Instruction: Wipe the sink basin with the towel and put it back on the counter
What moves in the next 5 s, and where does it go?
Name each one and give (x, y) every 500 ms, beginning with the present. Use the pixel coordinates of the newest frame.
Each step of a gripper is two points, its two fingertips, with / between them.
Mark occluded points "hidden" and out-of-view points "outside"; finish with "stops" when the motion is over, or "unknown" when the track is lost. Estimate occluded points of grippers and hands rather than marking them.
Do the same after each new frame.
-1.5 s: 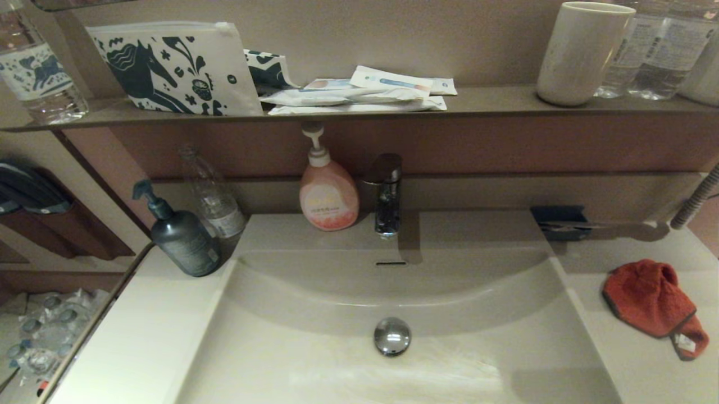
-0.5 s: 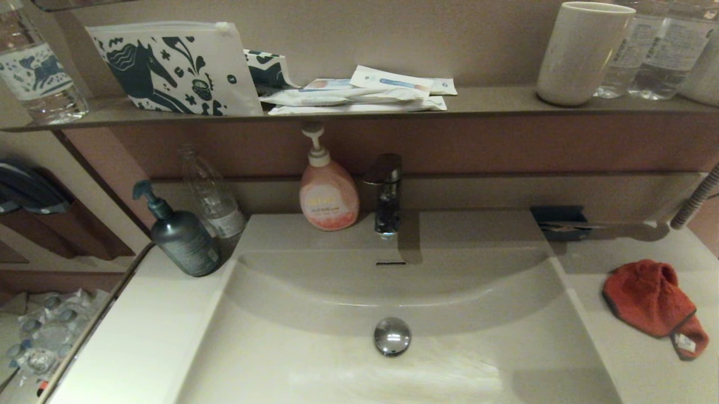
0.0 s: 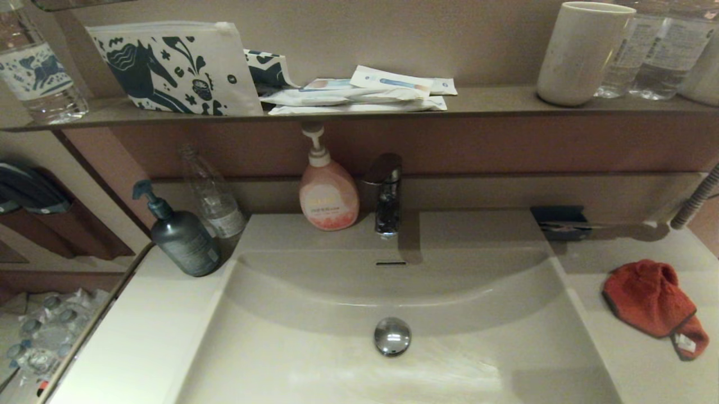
robot's left gripper: outside (1, 369)/(3, 370) (102, 262)/(103, 263) (229, 231)/(230, 232) (339, 202)/(340, 203) (388, 217)/(389, 217) (386, 211)/(387, 211) (378, 179)/(379, 179) (379, 165)/(380, 165) (377, 170)/(378, 170) (377, 149)/(378, 150)

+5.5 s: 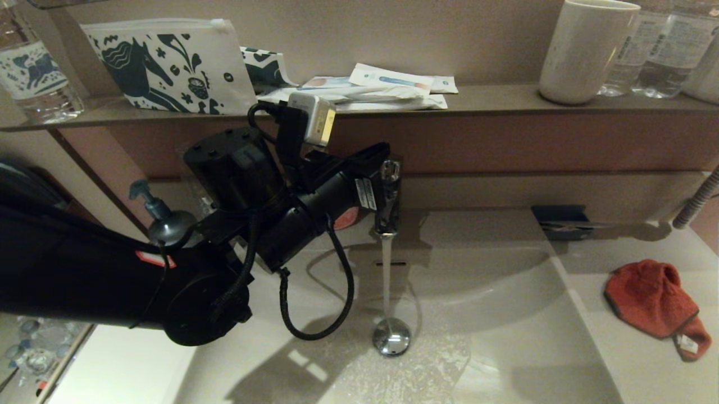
robot's left gripper: (387, 150)/(389, 150) (393, 167)/(394, 168) (396, 160)/(397, 160) (381, 145)/(382, 145) (370, 153)/(371, 154) (379, 180)/(380, 180) (338, 180)/(339, 180) (189, 215)/(190, 215) outside outside outside

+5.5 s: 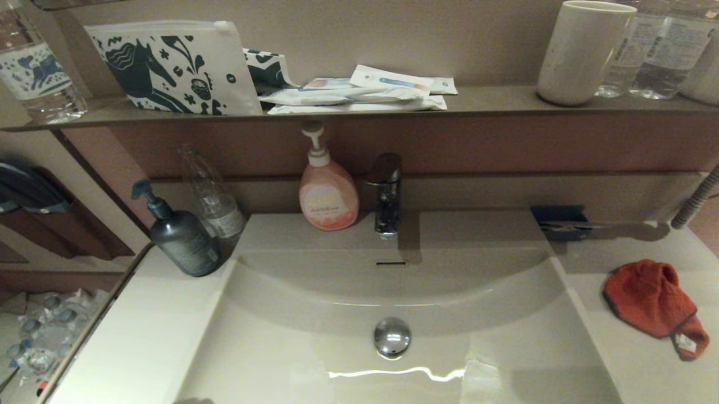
robot's right gripper: outside outside outside outside outside outside outside (711, 303)/outside (658, 291)/(709, 291) (629, 290)/(684, 289) (646, 284)/(656, 284)

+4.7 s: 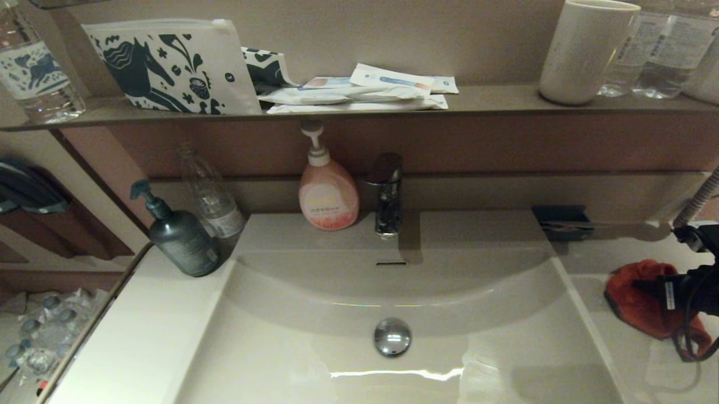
red towel: (653, 304) (661, 305) (673, 300) (636, 305) (537, 337) (484, 375) (452, 396) (403, 397) (354, 398) (324, 385) (328, 353)
robot's right gripper: (631, 281)/(676, 280) (653, 287)/(655, 287) (671, 279)/(673, 280) (621, 273)/(623, 273) (511, 298)/(513, 299) (474, 359)/(476, 359) (451, 391)/(453, 391) (396, 400)/(398, 400) (343, 394)/(345, 394) (306, 360)/(308, 360) (317, 330)/(318, 330)

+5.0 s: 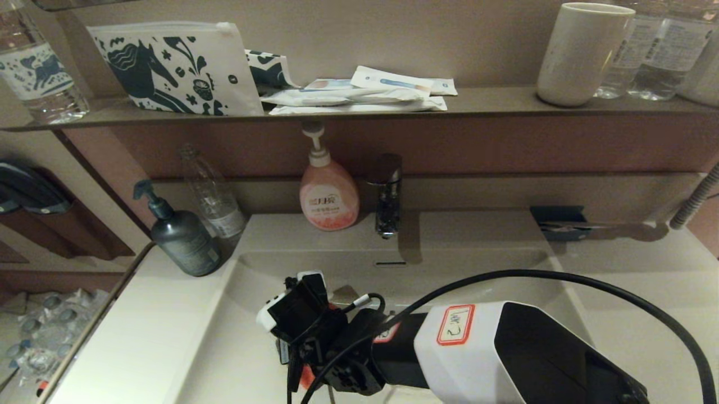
red towel: (328, 353) (358, 338) (387, 323) (435, 327) (470, 344) (461, 381) (415, 392) (362, 383) (340, 353) (359, 333) (397, 327)
robot's right gripper: (317, 330)/(318, 330) (366, 319)/(367, 318) (409, 323)/(411, 322) (461, 333)/(463, 333) (499, 354)/(501, 354) (480, 396)/(482, 395) (426, 403)/(428, 402) (368, 382)/(370, 382) (347, 337)/(348, 337) (376, 317)/(378, 316) (415, 311)/(417, 311)

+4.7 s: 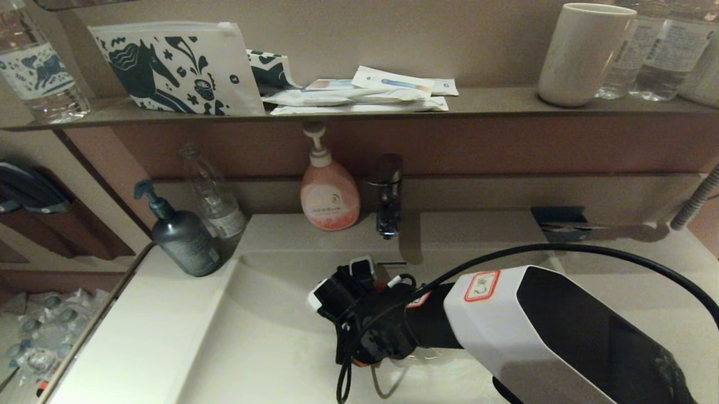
red towel: (373, 331) (418, 324) (472, 341) (514, 366) (481, 393) (398, 391) (342, 373) (360, 344) (428, 330) (505, 323) (556, 292)
robot's right gripper: (395, 315)/(397, 315) (440, 313)/(441, 313) (494, 327)/(496, 327) (545, 361)/(547, 360) outside (400, 391)/(402, 390) (349, 351)/(351, 351) (391, 326)/(392, 326) (457, 326)/(459, 326) (525, 330)/(527, 329) (575, 266)/(578, 266)

